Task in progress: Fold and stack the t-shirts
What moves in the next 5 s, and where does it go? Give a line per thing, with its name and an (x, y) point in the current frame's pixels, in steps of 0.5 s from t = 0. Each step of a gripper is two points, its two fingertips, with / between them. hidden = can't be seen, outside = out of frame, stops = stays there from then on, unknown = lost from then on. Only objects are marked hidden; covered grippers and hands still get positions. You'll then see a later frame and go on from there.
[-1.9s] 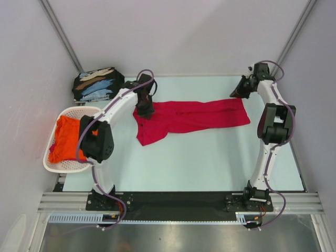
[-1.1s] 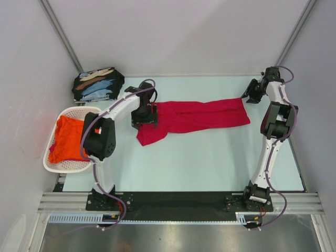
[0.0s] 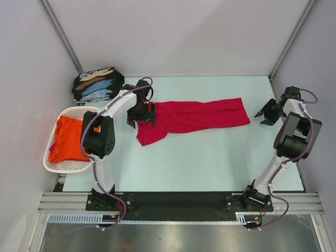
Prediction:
red t-shirt: (187, 118) (187, 118) (186, 118) (187, 119) (188, 122) (188, 125) (188, 125) (189, 127) stops
robot's left gripper: (135, 127)/(152, 126) (135, 126)/(151, 125) (133, 128)/(150, 126) (136, 114)/(151, 109) (144, 110)/(153, 107) (155, 104)/(155, 104) (166, 96)/(166, 96) (155, 91)/(166, 83) (146, 117)/(157, 107) (143, 127)/(155, 117) (144, 129)/(155, 118)
robot's right gripper: (255, 117)/(260, 122) (246, 121)/(249, 128) (242, 118)/(242, 118) (247, 130)/(247, 130) (237, 144)/(237, 144) (236, 154)/(236, 154) (222, 166)/(222, 166) (215, 139)/(233, 142) (215, 122)/(230, 127) (205, 100)/(216, 106) (185, 96)/(192, 102)

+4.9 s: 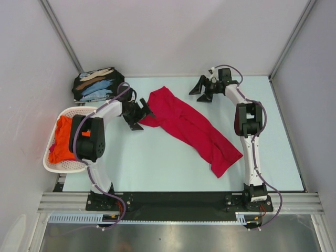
red t-shirt: (189, 128) (189, 128) (191, 126) (204, 121) (212, 118) (212, 118) (212, 118) (212, 118) (207, 124) (204, 126) (204, 127)
robot's left gripper: (144, 128)/(156, 118) (143, 131)/(155, 120) (143, 128)/(155, 118) (142, 128)/(155, 119) (156, 125)/(168, 116) (191, 139)/(203, 132) (201, 153)/(214, 147) (205, 170)/(205, 170) (194, 177)/(194, 177) (175, 179)/(191, 177) (195, 147)/(210, 148)
robot's right gripper: (189, 95)/(197, 101) (171, 102)/(177, 106) (178, 106)/(178, 106) (202, 95)/(202, 95) (220, 92)/(228, 100) (233, 104)/(244, 113) (240, 114)/(250, 124) (247, 109)/(256, 120) (245, 111)/(254, 123) (238, 112)/(248, 122) (232, 114)/(241, 124)

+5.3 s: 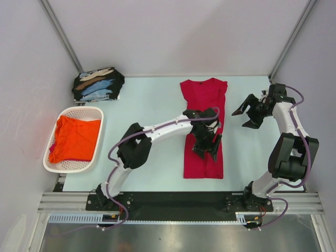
robot's left gripper: (204, 159)/(216, 161) (212, 171)/(223, 175) (212, 178)/(224, 182) (211, 173)/(223, 179) (171, 123)/(187, 124) (150, 127)/(166, 126) (150, 128)/(165, 126) (149, 127)/(164, 125) stops
robot's right gripper: (233, 115)/(243, 125) (233, 119)/(242, 129) (233, 122)/(243, 132) (233, 123)/(242, 133) (220, 137)/(229, 145) (223, 159)/(228, 162) (220, 174)/(222, 175) (220, 172)/(222, 174) (217, 168)/(217, 168) (206, 156)/(206, 156) (199, 170)/(199, 170)

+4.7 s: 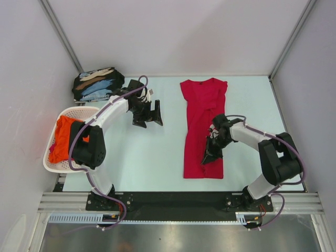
robot's left gripper: (147, 127)/(162, 124) (146, 127)/(161, 124) (146, 124)/(161, 121) (159, 128)/(172, 125) (176, 125)/(189, 122) (177, 126)/(190, 122) (172, 128)/(186, 124) (166, 139)/(179, 135) (168, 155)/(180, 150) (179, 167)/(192, 163) (186, 173)/(200, 169)
robot's right gripper: (202, 164)/(202, 164) (197, 169)/(197, 169) (189, 155)/(206, 158) (215, 136)/(230, 143) (212, 128)/(223, 133) (211, 117)/(211, 117) (198, 110)/(198, 110) (217, 110)/(229, 115) (224, 152)/(235, 162) (219, 167)/(229, 178) (216, 171)/(224, 179)

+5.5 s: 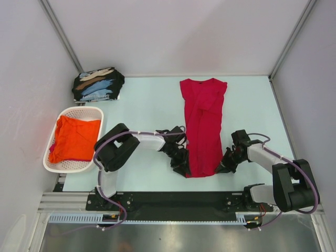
red t-shirt: (203, 125) (203, 121) (203, 113) (203, 110) (203, 108) stops
robot's left gripper: (187, 177)/(191, 176) (187, 173)/(187, 173) (189, 145)/(189, 145) (191, 124)/(191, 124) (191, 118)/(191, 118) (182, 117)/(195, 111) (188, 119)/(188, 119) (192, 119)/(192, 119) (187, 123)/(188, 123) (168, 128)/(180, 123) (172, 135)/(184, 128)
robot's right gripper: (215, 171)/(215, 171) (217, 163)/(217, 163) (216, 145)/(216, 145) (215, 123)/(215, 123) (213, 116)/(213, 116) (211, 108)/(222, 112) (206, 112)/(206, 112) (199, 113)/(199, 113) (201, 107)/(201, 107) (229, 114)/(238, 121) (218, 139)/(225, 147)

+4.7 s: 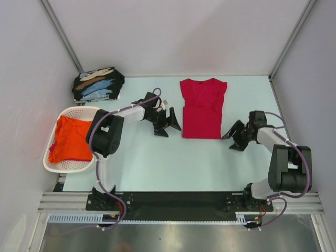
red t-shirt: (203, 108) (203, 108) (203, 108) (204, 118) (202, 122) (203, 115) (203, 113) stops
robot's left gripper: (168, 136)/(181, 130) (176, 134)/(188, 128) (190, 138)/(190, 138) (187, 146)/(187, 146) (183, 152)/(183, 152) (189, 125)/(189, 125) (191, 110)/(191, 110) (189, 112)/(199, 104) (188, 107)/(194, 102) (199, 107)/(199, 107) (196, 104)/(196, 104)
robot's right gripper: (222, 138)/(230, 146) (215, 135)/(221, 143) (211, 135)/(211, 135) (213, 146)/(213, 146) (212, 152)/(212, 152) (213, 125)/(213, 125) (212, 112)/(212, 112) (211, 110)/(212, 111) (214, 92)/(223, 99) (209, 95)/(209, 95) (201, 101)/(201, 101)

